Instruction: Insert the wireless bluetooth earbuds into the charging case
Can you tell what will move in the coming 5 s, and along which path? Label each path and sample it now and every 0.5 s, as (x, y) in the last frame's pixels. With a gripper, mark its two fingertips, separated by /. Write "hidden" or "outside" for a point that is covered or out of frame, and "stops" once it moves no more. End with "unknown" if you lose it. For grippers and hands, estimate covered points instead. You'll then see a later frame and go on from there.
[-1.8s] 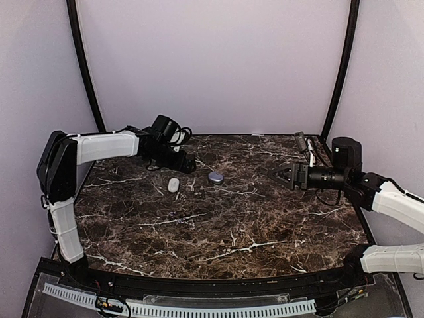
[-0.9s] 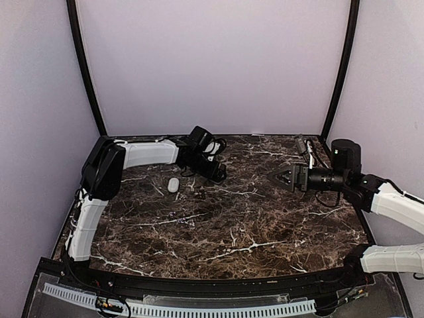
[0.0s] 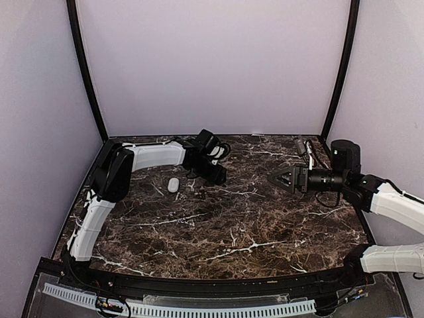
purple charging case: hidden (209, 174) (215, 206) (220, 238) (221, 241) (223, 244) (233, 225) (258, 169) (249, 170) (248, 175) (246, 182)
robot's left gripper: (212, 176)/(225, 182) (209, 176)/(219, 180) (217, 209)/(218, 211) (226, 238)/(224, 240) (230, 239)/(227, 240) (229, 244)/(227, 242) (217, 191)/(213, 194) (193, 151)/(189, 171) (238, 167)/(236, 190) (245, 172)/(245, 184) (240, 185)/(240, 195)
robot's right gripper: (269, 178)/(278, 176) (267, 193)/(275, 182) (250, 226)/(250, 199) (239, 249)/(234, 215) (230, 258)/(225, 230) (226, 249)/(225, 238) (235, 233)/(234, 222) (262, 174)/(263, 165) (250, 178)/(250, 169) (251, 176)/(251, 167) (250, 193)/(250, 170)

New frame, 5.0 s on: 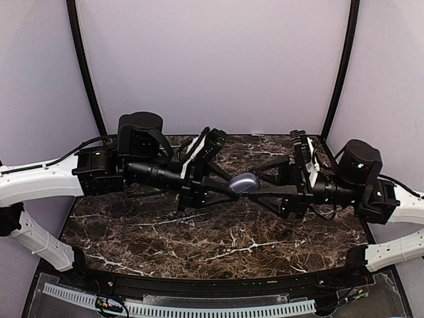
purple charging case: (244, 185) (238, 193) (237, 198) (238, 199) (239, 198) (239, 198) (239, 203) stops
robot's left gripper: (239, 187)/(238, 197) (229, 196)/(228, 205) (232, 200)/(232, 209) (232, 200)/(231, 209) (232, 198)/(232, 207) (232, 192)/(232, 209) (229, 186)/(230, 203) (226, 175)/(227, 194) (234, 186)/(233, 209) (234, 189)/(235, 208) (231, 183)/(232, 202)
robot's right gripper: (249, 194)/(250, 172) (242, 215)/(241, 196) (239, 215)/(238, 198) (239, 213)/(238, 200) (239, 209)/(239, 200) (239, 209)/(239, 200) (240, 211)/(239, 201) (240, 217)/(239, 207) stops

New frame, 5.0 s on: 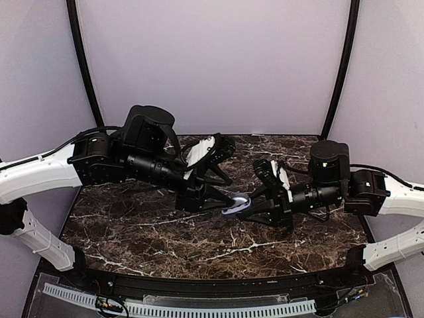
purple charging case: (237, 205) (235, 206) (241, 202) (250, 201) (252, 206) (252, 207) stops
robot's left gripper: (230, 182)/(232, 202) (226, 175)/(229, 194) (203, 147)/(209, 162) (180, 201)/(186, 206) (177, 216)/(182, 218) (176, 218)/(180, 217) (175, 218)/(178, 217) (176, 219)/(178, 219) stops
robot's right gripper: (239, 216)/(238, 207) (239, 219)/(239, 210) (246, 213)/(246, 205) (254, 215)/(253, 206) (256, 220)/(255, 211) (256, 220)/(255, 211) stops

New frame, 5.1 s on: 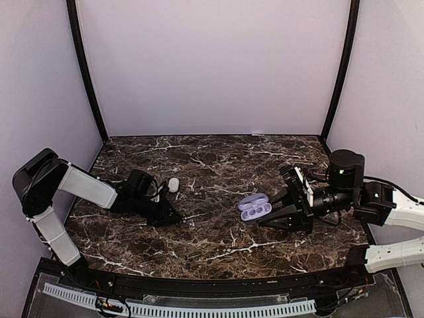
first purple earbud: (184, 220) (185, 220) (193, 191) (204, 177) (220, 191) (234, 204) (240, 207) (244, 206) (245, 207) stops
robot's left gripper: (179, 221)/(181, 219) (181, 220)/(183, 219) (183, 207)/(183, 207) (196, 168)/(196, 168) (219, 185)/(219, 185) (230, 201)/(230, 201) (245, 205)/(245, 205) (246, 205)/(246, 205) (242, 202)/(243, 203) (245, 204)/(245, 204) (247, 207)/(247, 207)

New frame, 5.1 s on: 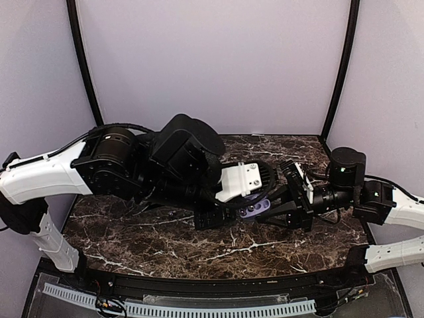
second purple earbud: (172, 214) (172, 214) (172, 214) (172, 214) (172, 214) (172, 214) (172, 214) (172, 214) (173, 214) (184, 215) (195, 217)
robot's left gripper: (246, 207)/(246, 207) (246, 208)/(246, 209) (249, 209)/(249, 214) (246, 198)/(248, 210) (206, 160)/(211, 172) (155, 191)/(160, 192) (159, 213)/(164, 213) (155, 216)/(160, 216) (165, 213)/(168, 213) (179, 217)/(182, 217) (194, 216)/(198, 217)

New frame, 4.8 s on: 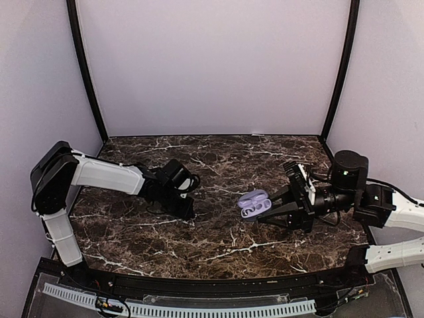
robot's left gripper: (190, 216)/(193, 216) (192, 208)/(198, 211) (193, 207)/(202, 217) (194, 209)/(202, 219) (190, 200)/(199, 208) (187, 188)/(194, 193) (190, 205)/(196, 209) (187, 208)/(193, 212) (186, 207)/(192, 211) (187, 201)/(193, 205) (187, 197)/(194, 202)

